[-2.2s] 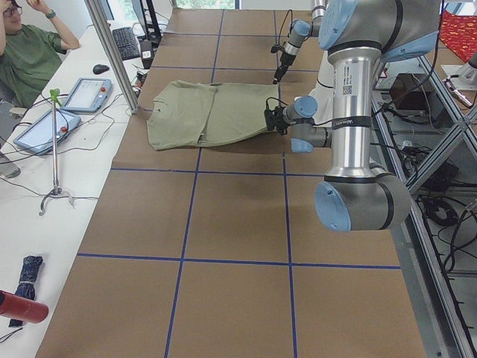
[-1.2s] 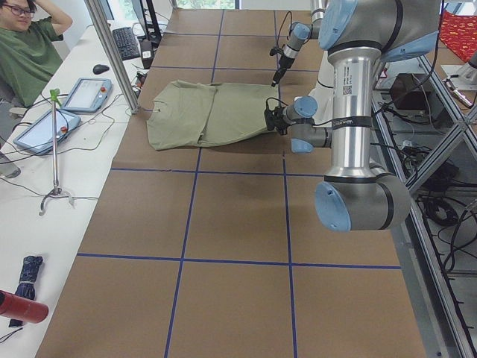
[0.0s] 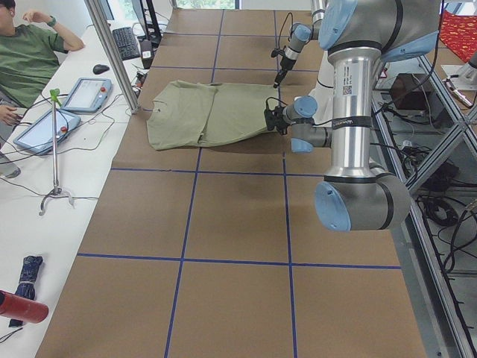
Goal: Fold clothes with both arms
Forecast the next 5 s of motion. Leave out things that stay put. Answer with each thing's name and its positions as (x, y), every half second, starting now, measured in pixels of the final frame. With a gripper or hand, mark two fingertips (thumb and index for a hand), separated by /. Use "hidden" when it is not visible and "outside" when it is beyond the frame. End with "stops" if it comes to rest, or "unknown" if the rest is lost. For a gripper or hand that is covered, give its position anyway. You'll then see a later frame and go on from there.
olive green shirt: (209, 113) (209, 113) (219, 114) (231, 114) (231, 115) (226, 117) (221, 118) stops
robot's left gripper: (274, 125)/(273, 124) (274, 125)/(273, 124) (286, 107)/(286, 107) (294, 81)/(294, 80) (245, 100)/(245, 99) (206, 114)/(206, 113) (189, 133)/(190, 132) (195, 143)/(195, 143) (198, 141)/(199, 139) (217, 139)/(221, 123) (239, 140)/(238, 124)
robot's right gripper: (274, 89)/(277, 86) (273, 86)/(274, 86) (278, 61)/(278, 61) (276, 41)/(276, 41) (243, 50)/(243, 50) (217, 60)/(217, 60) (201, 71)/(201, 71) (195, 75)/(195, 75) (194, 79)/(195, 75) (192, 77)/(195, 67) (192, 77)/(195, 67)

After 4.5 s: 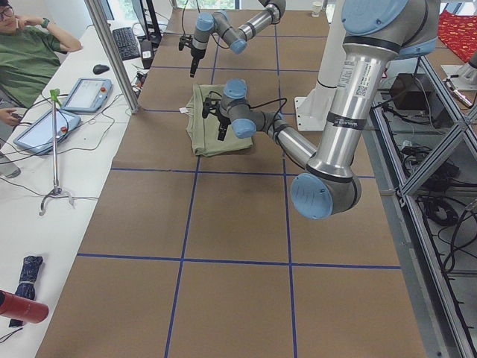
olive green shirt: (219, 119) (219, 119) (219, 119) (219, 119) (219, 119) (219, 120) (218, 120) (214, 125) (204, 135) (198, 139) (193, 141)
robot's left gripper: (219, 139)/(223, 123) (239, 141)/(238, 125) (240, 147)/(238, 135) (243, 150)/(241, 139) (245, 151)/(243, 140) (248, 148)/(247, 140) (249, 145)/(248, 144) (231, 158)/(231, 157) (183, 173)/(183, 172) (147, 170)/(147, 169) (144, 170)/(152, 161)

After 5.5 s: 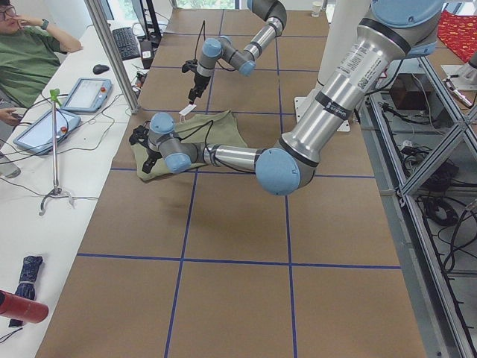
olive green shirt: (188, 143) (188, 143) (188, 143) (188, 143) (188, 143) (188, 143) (188, 143) (188, 143) (191, 140) (203, 129) (215, 118)
robot's right gripper: (191, 104)/(198, 97) (195, 114)/(202, 107) (197, 118)/(202, 111) (198, 119)/(203, 112) (198, 119)/(203, 113) (199, 119)/(202, 114) (199, 119)/(202, 115) (200, 118)/(201, 116) (202, 116)/(202, 116) (216, 104)/(216, 104) (235, 93)/(235, 93)

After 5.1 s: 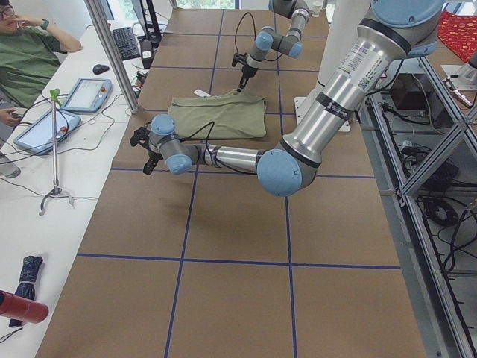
robot's left gripper: (149, 173)/(160, 158) (149, 169)/(160, 154) (176, 153)/(183, 136) (232, 135)/(233, 117) (257, 138)/(253, 122) (264, 138)/(258, 124) (263, 136)/(259, 125) (263, 135)/(260, 126) (264, 128)/(264, 127) stops
robot's right gripper: (238, 92)/(238, 92) (243, 94)/(244, 91) (239, 89)/(242, 82) (241, 86)/(244, 81) (241, 85)/(244, 81) (241, 86)/(244, 81) (241, 86)/(244, 81) (242, 87)/(245, 82) (244, 91)/(251, 86) (249, 100)/(258, 95) (255, 104)/(264, 99)

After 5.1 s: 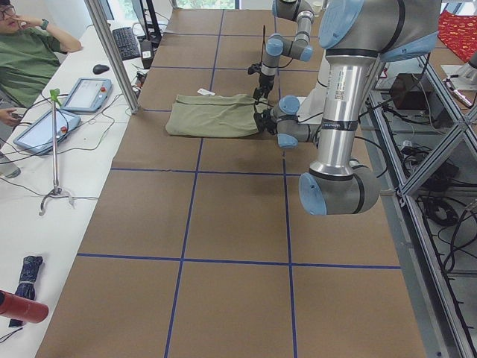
olive green shirt: (218, 116) (218, 116) (218, 116) (218, 116) (218, 116) (223, 114) (228, 112) (230, 113) stops
hand on the right: (17, 23)/(10, 19) (17, 23)/(10, 18) (18, 23)/(11, 18) (18, 23)/(12, 18) (19, 23)/(13, 18) (20, 23)/(13, 18) (21, 23)/(14, 19) (21, 22)/(15, 17) stops
robot's left gripper: (264, 127)/(264, 127) (264, 127)/(264, 127) (264, 128)/(264, 127) (264, 128)/(264, 127) (264, 128)/(264, 127) (265, 127)/(264, 126) (273, 109)/(272, 108) (285, 88)/(284, 87) (248, 98)/(248, 98) (217, 120)/(217, 119) (209, 133)/(209, 132)
robot's right gripper: (256, 105)/(264, 99) (257, 106)/(265, 101) (256, 107)/(263, 103) (256, 107)/(263, 103) (257, 107)/(262, 104) (259, 106)/(260, 105) (262, 93)/(263, 92) (269, 75)/(270, 75) (242, 87)/(243, 86) (220, 98)/(221, 98) (214, 104)/(215, 103)

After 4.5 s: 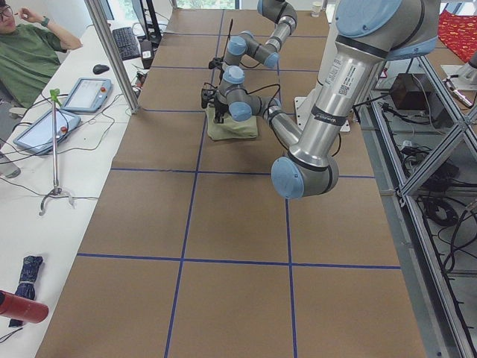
olive green shirt: (232, 117) (230, 117) (228, 117) (228, 117) (227, 117) (225, 116) stops
hand on the right: (22, 18)/(18, 12) (22, 23)/(16, 15) (21, 28)/(13, 19) stops
robot's left gripper: (216, 122)/(216, 121) (209, 133)/(209, 132) (208, 131)/(210, 121) (203, 133)/(207, 117) (202, 134)/(207, 118) (203, 133)/(207, 118) (203, 133)/(207, 117) (203, 133)/(207, 117) (194, 138)/(201, 122) (166, 166)/(182, 152) (174, 233)/(193, 212)
robot's right gripper: (219, 99)/(220, 98) (214, 104)/(215, 103) (210, 102)/(215, 97) (223, 108)/(229, 99) (227, 115)/(230, 105) (212, 108)/(215, 96) (188, 88)/(193, 76) (185, 86)/(189, 75) (182, 59)/(185, 51) (190, 18)/(189, 9) (214, 4)/outside

